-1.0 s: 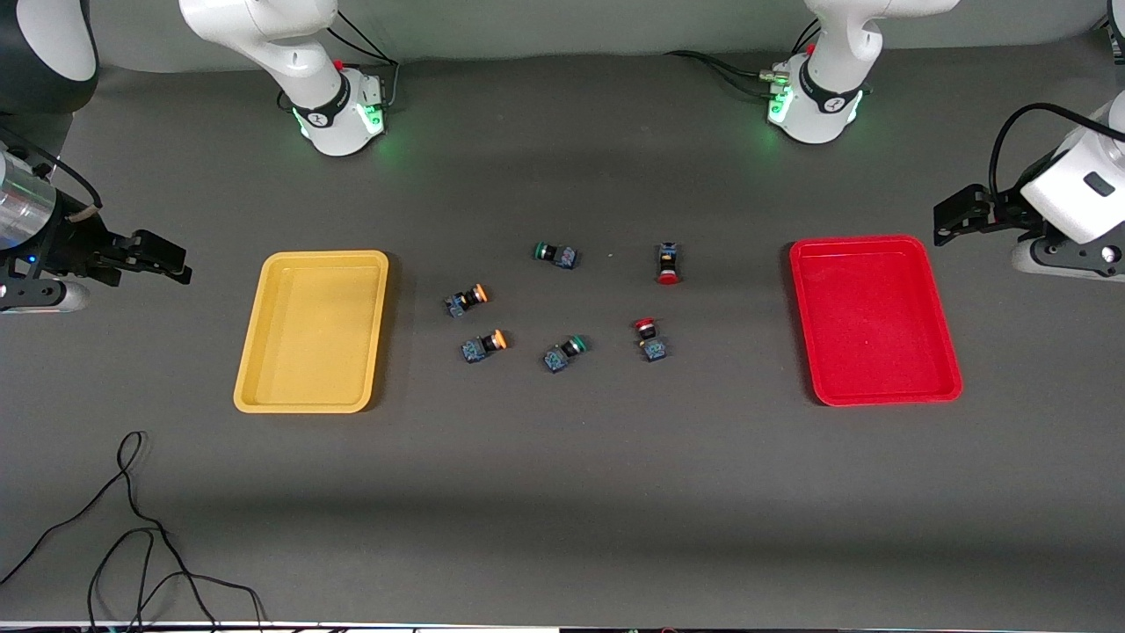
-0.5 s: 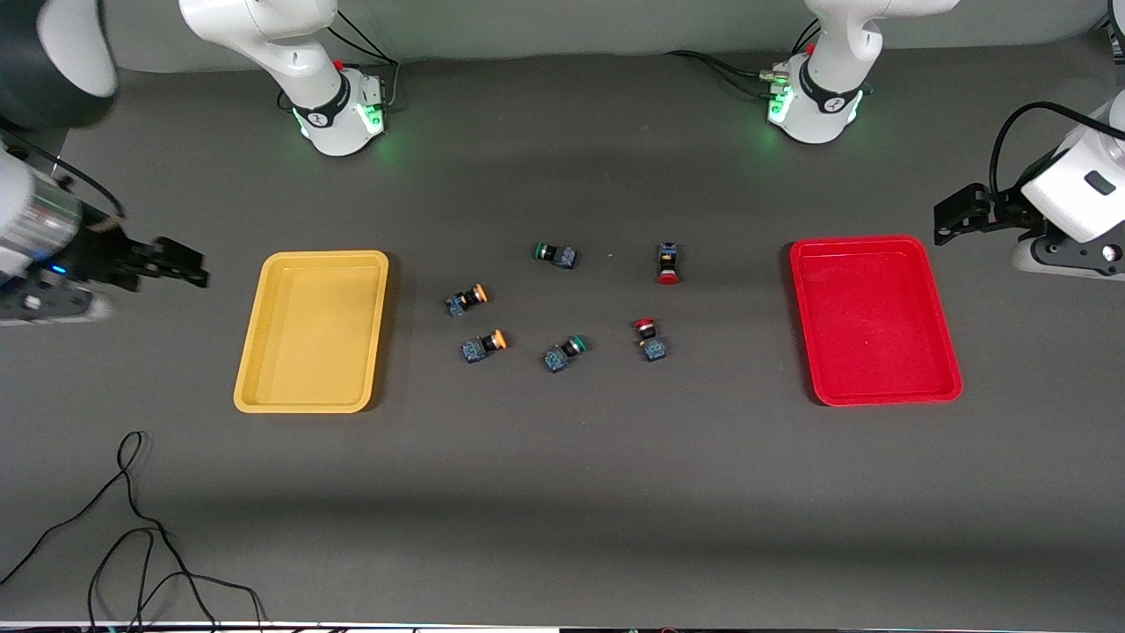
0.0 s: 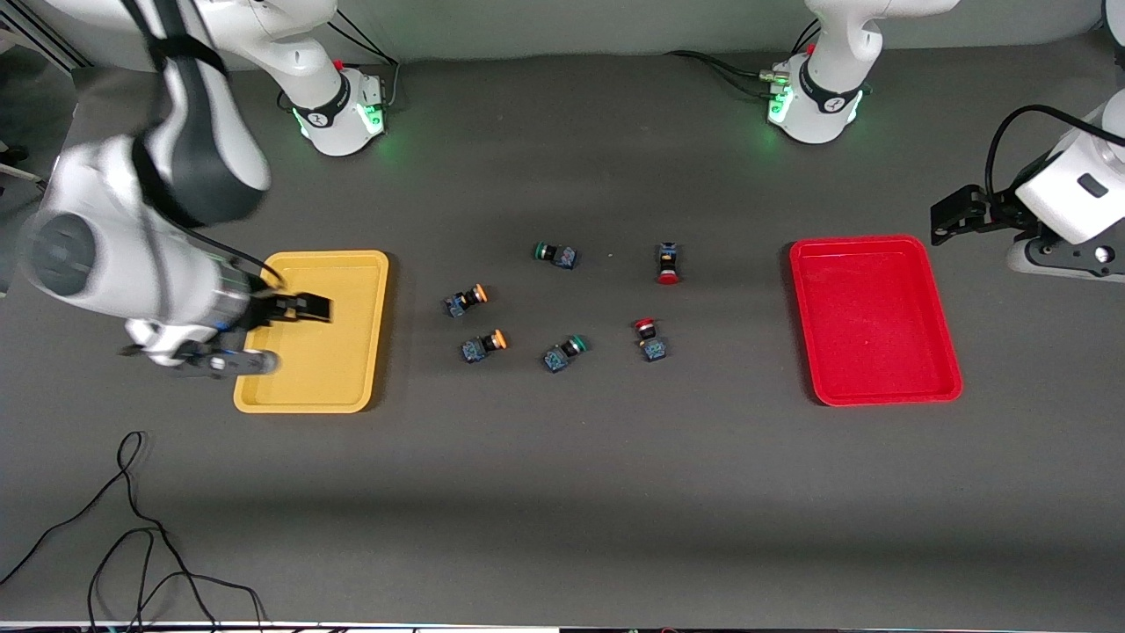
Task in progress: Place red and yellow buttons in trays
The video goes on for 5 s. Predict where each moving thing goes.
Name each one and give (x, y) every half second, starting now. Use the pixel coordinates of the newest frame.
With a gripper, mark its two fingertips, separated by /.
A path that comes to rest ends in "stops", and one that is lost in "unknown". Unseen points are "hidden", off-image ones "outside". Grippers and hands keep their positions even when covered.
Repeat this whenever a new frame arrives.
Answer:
yellow push button: (466, 301) (466, 301) (466, 301) (466, 301) (466, 301) (464, 299) (401, 285) (332, 284) (312, 286) (313, 287) hidden
red push button: (668, 264) (668, 264) (668, 264) (668, 264) hidden hidden hidden (812, 274) (904, 293) (877, 313) (858, 318)
robot's left gripper: (937, 239)/(1014, 246) (829, 228)/(898, 232) (673, 210)/(731, 211) (651, 240)/(702, 241) (644, 269)/(689, 269) (652, 274)/(683, 274) (661, 282)/(677, 281) (736, 282)/(755, 279) (919, 310)/(938, 308) (872, 329)/(889, 328) (851, 332)/(881, 332)
robot's right gripper: (276, 320)/(331, 318) (381, 315)/(427, 331) (410, 293)/(447, 318) (445, 285)/(475, 313) (450, 294)/(471, 315) (456, 302)/(467, 312) (404, 293)/(416, 303) (327, 279)/(341, 287) (307, 285)/(321, 293) (297, 290)/(335, 310) (372, 326)/(411, 355)

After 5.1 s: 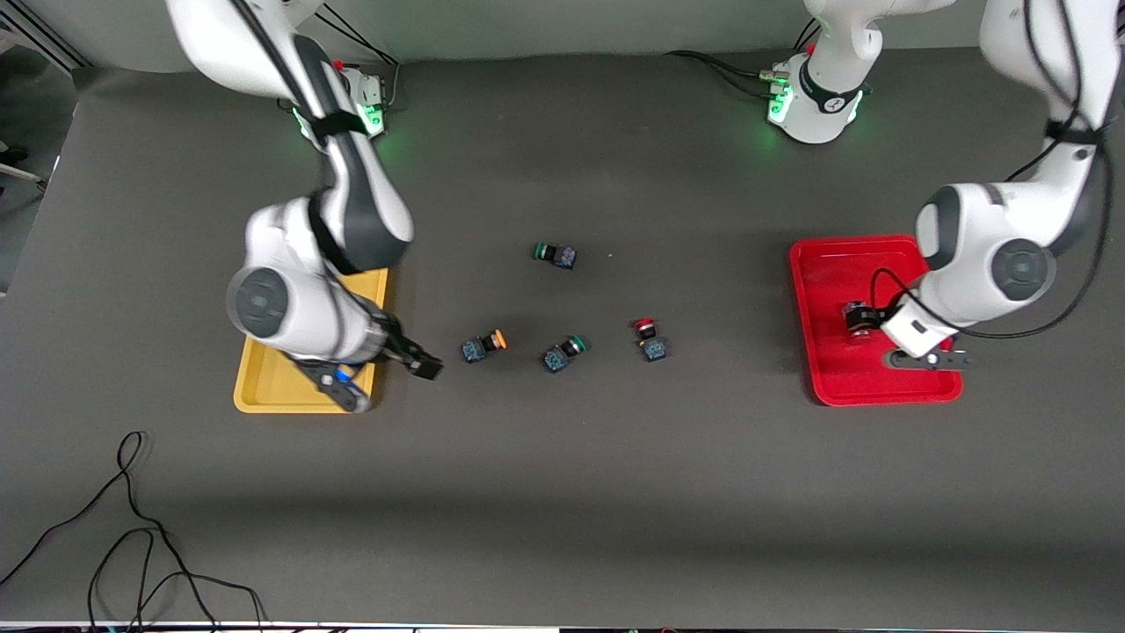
yellow push button: (483, 345) (483, 345) (483, 345) (464, 344) (410, 342) (353, 348) (349, 357) stops
red push button: (650, 339) (650, 339) (650, 339) (650, 339) hidden hidden hidden (907, 334) stops
robot's left gripper: (856, 329)/(897, 330) (815, 325)/(872, 322) (666, 323)/(717, 311) (638, 338)/(681, 322) (632, 335)/(660, 325) (639, 337)/(658, 330) (764, 309)/(787, 305) (897, 321)/(921, 321) (901, 322)/(927, 323) (921, 313)/(978, 316) (954, 275)/(1024, 281)
robot's right gripper: (397, 333)/(435, 364) (451, 340)/(484, 371) (462, 335)/(491, 363) (467, 344)/(484, 361) (431, 343)/(448, 356) (329, 347)/(349, 357) (322, 348)/(351, 361) (316, 346)/(357, 364) (264, 333)/(309, 351) (204, 301)/(257, 312) (149, 243)/(207, 245)

